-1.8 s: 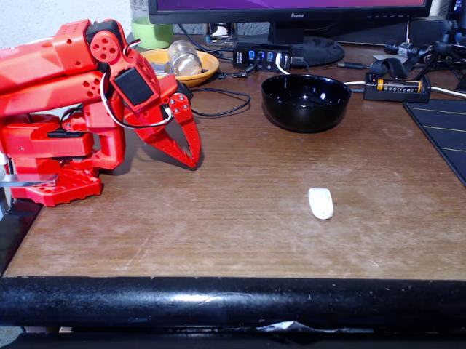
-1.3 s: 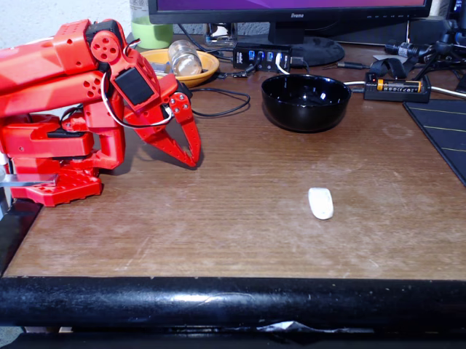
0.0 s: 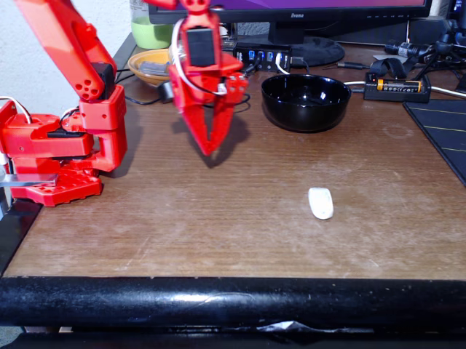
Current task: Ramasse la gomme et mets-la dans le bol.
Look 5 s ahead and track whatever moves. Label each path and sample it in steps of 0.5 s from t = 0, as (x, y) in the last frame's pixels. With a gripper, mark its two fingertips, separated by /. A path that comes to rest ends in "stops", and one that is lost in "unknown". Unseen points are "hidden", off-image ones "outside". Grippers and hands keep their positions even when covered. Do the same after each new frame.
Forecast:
white eraser: (320, 203) (320, 203) (320, 203) (320, 203) (320, 203) (320, 203) (320, 203) (320, 203) (317, 204) (305, 194) (269, 151)
red robot gripper: (207, 154)/(211, 151) (233, 160)/(258, 155) (260, 167)/(305, 159) (270, 186)/(321, 182) (279, 185)/(326, 181) (289, 188)/(336, 185) (290, 197)/(336, 195) (294, 204)/(335, 202) (302, 208)/(330, 206) (292, 199)/(318, 197) (257, 158)/(282, 151)

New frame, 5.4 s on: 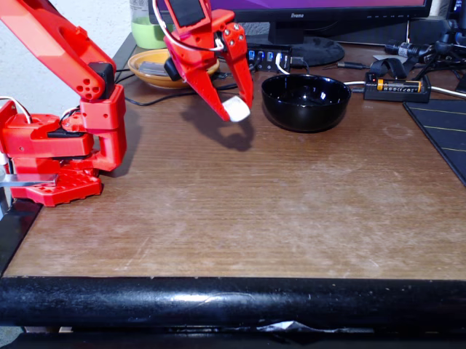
white eraser: (235, 109) (241, 76) (246, 42) (272, 44) (287, 50) (297, 60) (307, 70) hidden hidden hidden hidden
red robot gripper: (226, 119)/(248, 108) (233, 85)/(252, 72) (241, 51)/(256, 36) (267, 52)/(282, 37) (282, 58)/(297, 43) (292, 69)/(306, 54) (302, 81)/(317, 70) (301, 88)/(308, 83) (301, 80)/(304, 77) (299, 72)/(303, 68) (254, 91)/(258, 87)

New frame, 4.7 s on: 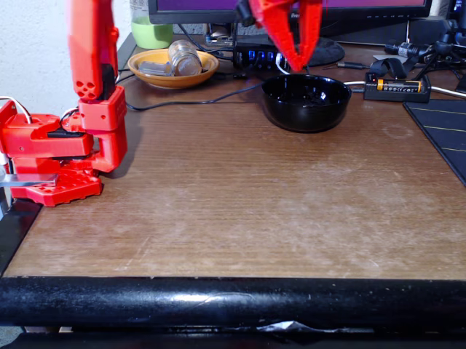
red robot gripper: (297, 71)/(301, 67) (225, 104)/(229, 100) (212, 113)/(213, 108) (192, 138)/(195, 133) (191, 170)/(195, 167) (191, 174)/(195, 170) stops

